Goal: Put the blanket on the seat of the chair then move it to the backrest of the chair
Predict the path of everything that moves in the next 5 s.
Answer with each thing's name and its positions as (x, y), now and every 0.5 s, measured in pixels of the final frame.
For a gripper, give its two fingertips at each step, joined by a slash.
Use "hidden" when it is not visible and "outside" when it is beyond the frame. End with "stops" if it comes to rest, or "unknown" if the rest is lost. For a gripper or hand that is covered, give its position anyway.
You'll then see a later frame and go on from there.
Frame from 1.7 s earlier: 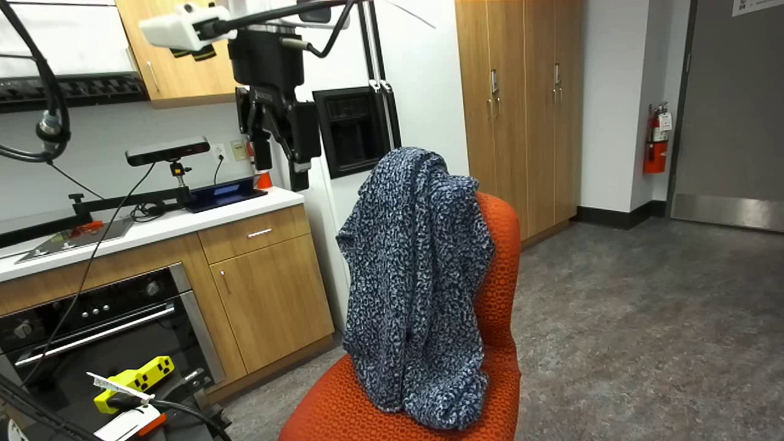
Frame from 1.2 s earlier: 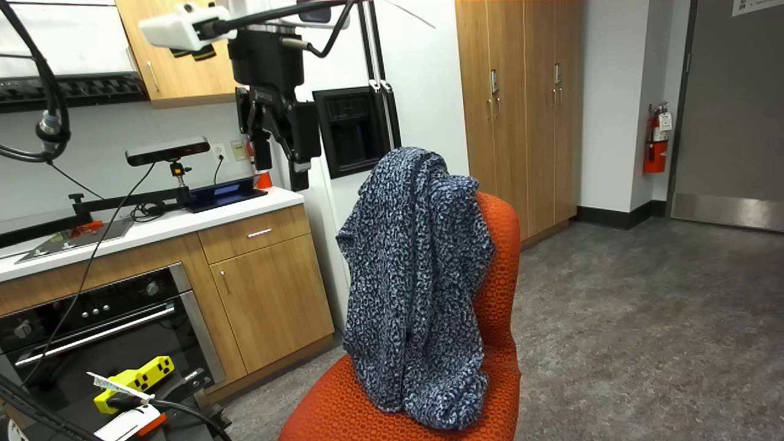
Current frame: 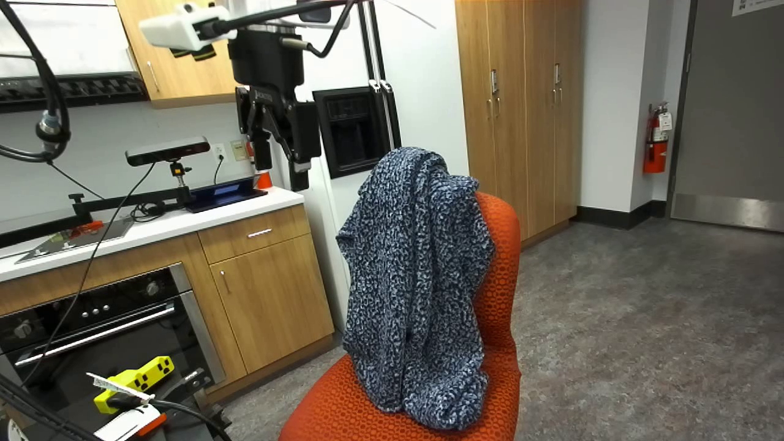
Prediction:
gripper: (300, 190)/(267, 171) (304, 198)/(270, 181) (327, 225)/(287, 212) (379, 241)/(335, 242) (393, 216)/(354, 223) (395, 200)/(358, 207) (394, 199)/(358, 206) (405, 186)/(370, 195) (426, 202)/(392, 209) (426, 201)/(408, 205) (411, 188)/(408, 188)

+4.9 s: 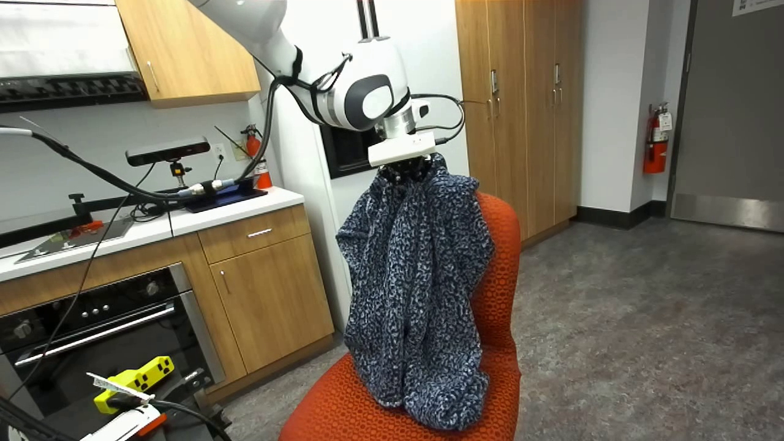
blue speckled knit blanket: (414, 287) (409, 280) (404, 273) (398, 291) (385, 311) (370, 332) (395, 340) (408, 349) (412, 358) (416, 367) (416, 367)
gripper: (416, 194)/(411, 195) (395, 172)/(392, 173) (379, 166)/(376, 166) (378, 167)/(374, 168) (364, 195)/(360, 196) (340, 218)/(335, 218) (390, 219)/(386, 219) (422, 201)/(395, 204) (422, 194)/(382, 197) (429, 217)/(390, 219) (429, 255)/(391, 256)

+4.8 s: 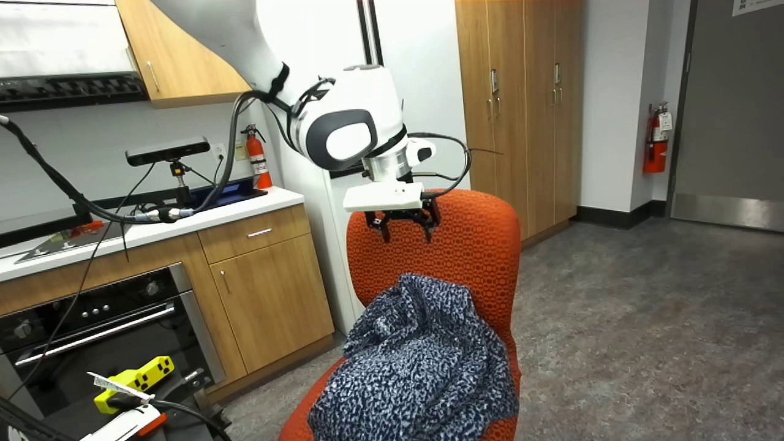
blue speckled knit blanket: (416, 367) (416, 367) (416, 367) (416, 367) (417, 368) (418, 369) (416, 366) (413, 363) (412, 367) (412, 376) (412, 385)
gripper: (428, 241)/(390, 242) (436, 272)/(399, 271) (438, 299)/(402, 295) (441, 300)/(406, 300) (443, 289)/(413, 291) (443, 292)/(431, 292) (435, 282)/(433, 283) (399, 262)/(397, 262) (376, 255)/(374, 255) (342, 271)/(335, 269) (341, 261)/(312, 256)

